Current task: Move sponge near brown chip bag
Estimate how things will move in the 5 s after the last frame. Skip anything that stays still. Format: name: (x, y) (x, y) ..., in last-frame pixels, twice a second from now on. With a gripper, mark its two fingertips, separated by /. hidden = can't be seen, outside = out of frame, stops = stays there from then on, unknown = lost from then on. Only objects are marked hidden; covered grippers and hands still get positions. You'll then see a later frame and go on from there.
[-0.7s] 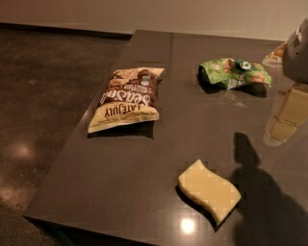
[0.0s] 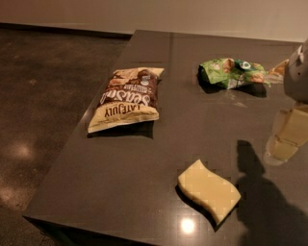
yellow sponge: (209, 191) (209, 191) (209, 191) (209, 191) (209, 191) (204, 179) (199, 168) (189, 157) (173, 149) (160, 144) (155, 144)
robot gripper: (265, 79)/(270, 162) (247, 103)/(260, 190) (230, 126)/(250, 217) (215, 146)/(238, 236) (208, 159)/(226, 235) (205, 153)/(217, 216) (202, 148)/(207, 196) (194, 142)/(194, 178) (179, 136)/(176, 170) (166, 132)/(163, 164) (162, 127)/(158, 166)

